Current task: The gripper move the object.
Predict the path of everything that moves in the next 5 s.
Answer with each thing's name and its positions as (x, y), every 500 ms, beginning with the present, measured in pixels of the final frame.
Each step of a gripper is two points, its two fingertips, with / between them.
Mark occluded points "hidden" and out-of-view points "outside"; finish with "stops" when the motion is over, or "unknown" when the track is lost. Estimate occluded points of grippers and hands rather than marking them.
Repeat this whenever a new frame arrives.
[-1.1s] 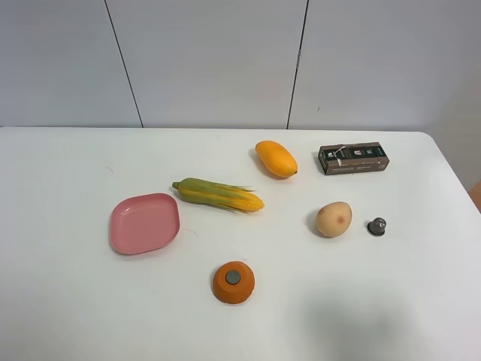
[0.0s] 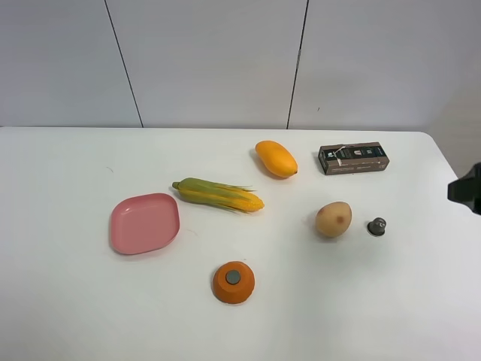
tan potato: (334, 220) (334, 220) (334, 220) (334, 220) (280, 172) (222, 139) (162, 175) (151, 202) (153, 209) (152, 211) (151, 213)
black robot gripper: outside outside outside (319, 225)/(349, 212) (270, 173)/(292, 163) (216, 137)/(231, 130) (156, 175)/(170, 166) (142, 202)/(159, 190) (123, 202)/(165, 186) outside outside

